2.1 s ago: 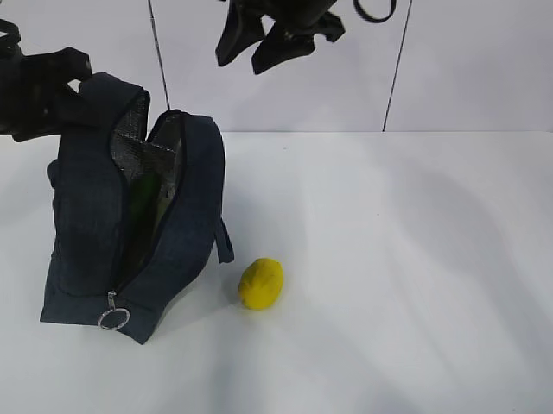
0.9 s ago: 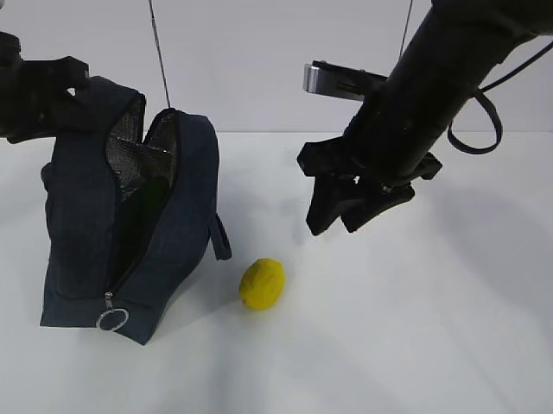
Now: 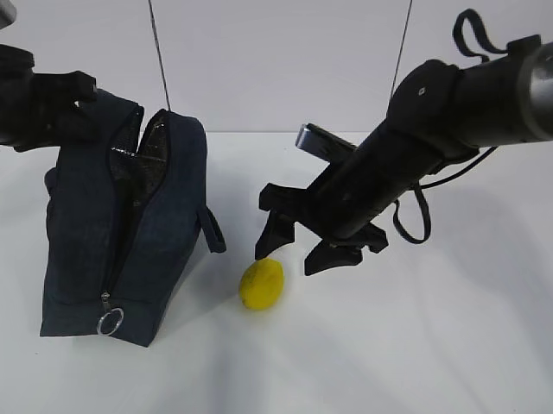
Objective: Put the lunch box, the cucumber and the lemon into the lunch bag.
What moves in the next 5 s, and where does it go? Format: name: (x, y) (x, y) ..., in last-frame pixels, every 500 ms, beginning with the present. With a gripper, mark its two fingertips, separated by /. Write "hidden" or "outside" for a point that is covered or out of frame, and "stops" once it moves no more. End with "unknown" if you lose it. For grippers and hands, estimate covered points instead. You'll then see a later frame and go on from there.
yellow lemon: (261, 283) (261, 283) (260, 282) (258, 283) (257, 283) (260, 268) (259, 228) (222, 143) (183, 120) (145, 130) (140, 131)
robot's right gripper: (261, 247)/(304, 261) (242, 272)/(284, 285) (241, 270)/(280, 285) (245, 271)/(275, 282) (244, 278)/(274, 289) (245, 267)/(276, 273) (254, 231)/(287, 238) (213, 133)/(248, 149) (161, 109)/(196, 129) (138, 118)/(170, 138) (131, 116)/(163, 138)

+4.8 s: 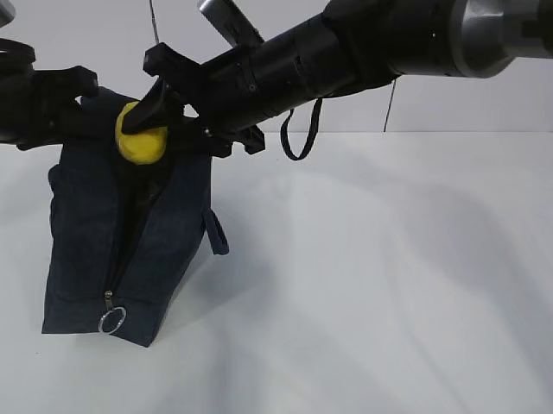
navy lunch bag: (127, 217) (127, 217) (127, 217) (127, 217) (127, 217) (127, 217) (127, 218) (131, 220) (156, 218) (224, 205) (277, 201)
robot's left gripper: (103, 128)/(103, 128) (103, 128)/(103, 128) (103, 128)/(103, 128) (103, 128)/(103, 128) (104, 129)/(104, 129) (104, 131)/(105, 131) (105, 131)/(105, 131) (105, 131)/(105, 131) (130, 131)/(130, 131) (189, 117)/(189, 117) (238, 117)/(238, 117)
robot's right gripper: (135, 121)/(166, 141) (130, 118)/(162, 137) (117, 115)/(162, 138) (192, 103)/(219, 133) (227, 128)/(251, 150) (207, 139)/(235, 151) (194, 138)/(217, 153) (204, 143)/(206, 144) (216, 141)/(217, 142) (267, 125)/(268, 125) (323, 115)/(324, 115)

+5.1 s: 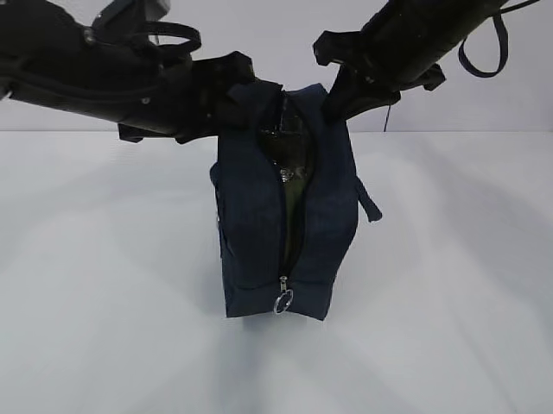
navy lunch bag: (285, 201) (306, 203) (307, 209) stops
robot's left gripper: (246, 120)/(246, 120) (276, 125)/(276, 125) (273, 129)/(279, 127) (259, 131)/(291, 119) (254, 144)/(287, 135) (226, 129)/(262, 126) (186, 122)/(223, 124) (178, 131)/(215, 134) (129, 161)/(163, 174) (52, 205)/(82, 231) (51, 203)/(80, 232)
robot's right gripper: (325, 115)/(327, 115) (343, 118)/(345, 118) (329, 123)/(344, 125) (318, 120)/(354, 125) (343, 99)/(382, 101) (371, 93)/(414, 97) (446, 161)/(495, 161) (480, 289)/(528, 283) (493, 293)/(539, 281) (488, 300)/(535, 288) (467, 292)/(512, 282)

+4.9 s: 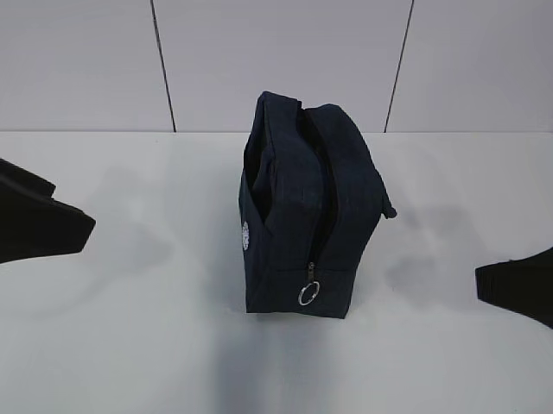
robot's left gripper: (51, 204)/(79, 233) (51, 202)/(80, 232) (55, 202)/(83, 230) (59, 192)/(88, 218) (60, 191)/(89, 217) (60, 191)/(88, 217) (60, 191)/(88, 217) (63, 209)/(92, 234) (67, 189)/(97, 212) (67, 183)/(98, 206) (68, 182)/(98, 204)
robot's right gripper: (476, 285)/(523, 277) (447, 273)/(492, 263) (354, 308)/(399, 294) (312, 330)/(358, 319) (301, 380)/(349, 364) (308, 348)/(356, 333) (306, 343)/(353, 324) (301, 343)/(348, 323) (295, 332)/(342, 307) (267, 320)/(313, 298) (283, 318)/(329, 300)

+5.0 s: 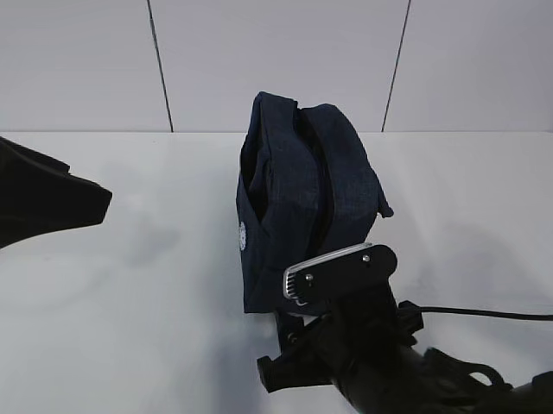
robot's right gripper: (283, 319)/(329, 301) (286, 308)/(333, 294) (284, 305)/(330, 293) (293, 301)/(335, 291) (296, 300)/(333, 292) (304, 298)/(329, 293) (306, 299)/(329, 294) (309, 298)/(326, 295) (303, 299)/(330, 294) (293, 310)/(328, 302) (292, 309)/(327, 301)

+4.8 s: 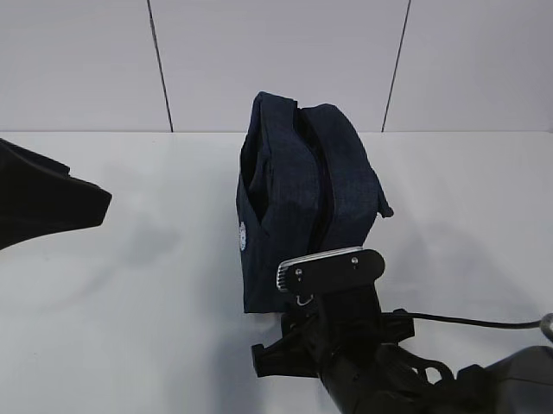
robot's right gripper: (292, 314)/(327, 305) (288, 304)/(326, 294) (285, 293)/(323, 284) (301, 295)/(318, 291) (310, 293)/(311, 293) (306, 296)/(308, 296) (305, 319)/(306, 318) (300, 325)/(302, 324) (298, 327)/(299, 326) (294, 329)/(295, 328) (278, 313)/(280, 311)

